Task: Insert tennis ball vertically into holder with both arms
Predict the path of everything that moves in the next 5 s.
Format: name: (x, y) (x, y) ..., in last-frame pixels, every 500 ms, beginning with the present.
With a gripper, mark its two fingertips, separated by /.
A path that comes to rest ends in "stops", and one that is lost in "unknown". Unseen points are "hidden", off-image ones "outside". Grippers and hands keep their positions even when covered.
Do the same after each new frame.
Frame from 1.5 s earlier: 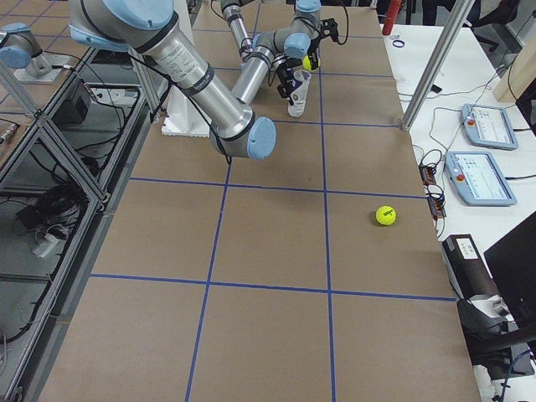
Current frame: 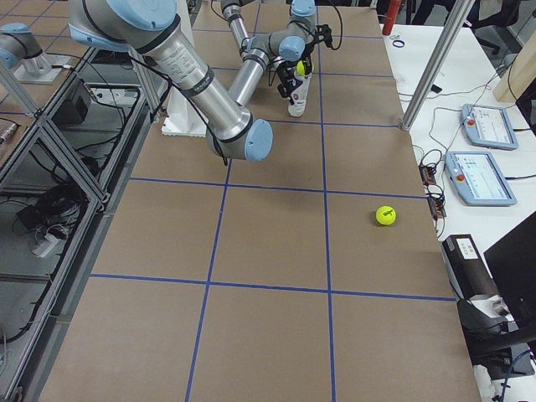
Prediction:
yellow tennis ball: (304, 68) (301, 81) (298, 94) (296, 108) stops
robot's right gripper: (304, 63)/(307, 75) (302, 63)/(306, 75) (300, 58)/(305, 74) (300, 57)/(305, 74) (300, 58)/(304, 74) (299, 60)/(304, 76) (301, 68)/(305, 85) (317, 88)/(322, 104) (344, 119)/(351, 134) (370, 157)/(378, 172) (379, 183)/(387, 198)

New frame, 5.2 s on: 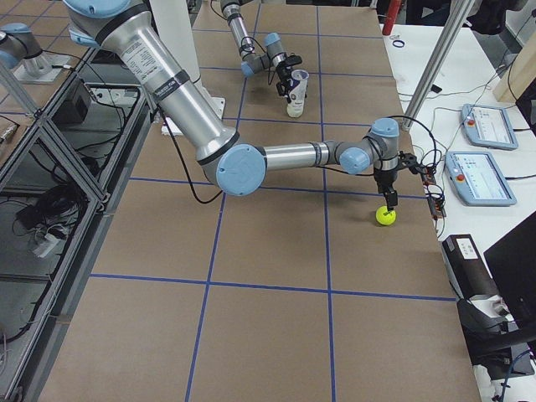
yellow tennis ball: (385, 215) (385, 215) (385, 215) (385, 215) (394, 192) (401, 168) (387, 131) (364, 97) (339, 80) (314, 63) (308, 66)
robot's right gripper: (382, 193)/(390, 209) (381, 203)/(390, 218) (379, 209)/(388, 224) (380, 211)/(388, 225) (391, 203)/(398, 213) (396, 164)/(403, 176) (384, 131)/(389, 144) (358, 83)/(360, 96) (333, 57)/(334, 70) (310, 58)/(311, 70) (301, 59)/(302, 71)

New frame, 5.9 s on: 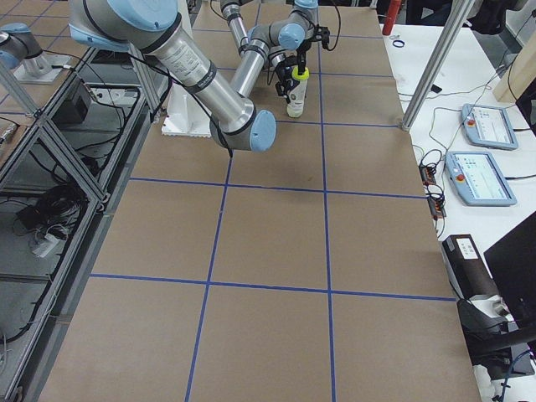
yellow tennis ball: (301, 73) (299, 82) (298, 92) stops
robot's left gripper: (304, 99)/(289, 104) (304, 99)/(290, 103) (304, 98)/(290, 103) (302, 92)/(288, 96) (300, 77)/(285, 80) (314, 53)/(300, 56) (332, 26)/(321, 30) (338, 24)/(328, 29) (342, 20)/(333, 28) (338, 8)/(330, 17) outside/(320, 3)
robot's right gripper: (299, 62)/(300, 75) (298, 59)/(300, 75) (296, 56)/(298, 72) (300, 58)/(301, 74) (310, 68)/(310, 84) (331, 99)/(333, 116) (352, 137)/(357, 156) (362, 160)/(365, 182) (360, 181)/(364, 205) (349, 216)/(353, 240) (338, 233)/(340, 259)

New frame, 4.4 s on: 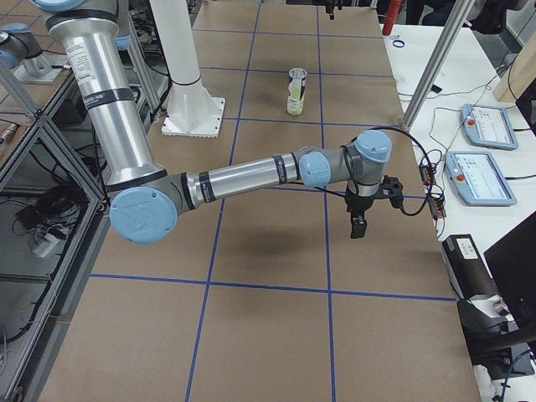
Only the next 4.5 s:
robot's left gripper: (339, 11)/(332, 20) outside/(322, 4) outside outside outside outside outside stops
robot's right gripper: (350, 211)/(354, 236) (341, 230)/(343, 256) (325, 248)/(327, 277) (306, 264)/(307, 294) (302, 268)/(301, 299) (299, 272)/(297, 303) (305, 269)/(305, 300) (309, 266)/(311, 298) (312, 259)/(315, 291) (314, 251)/(317, 283)

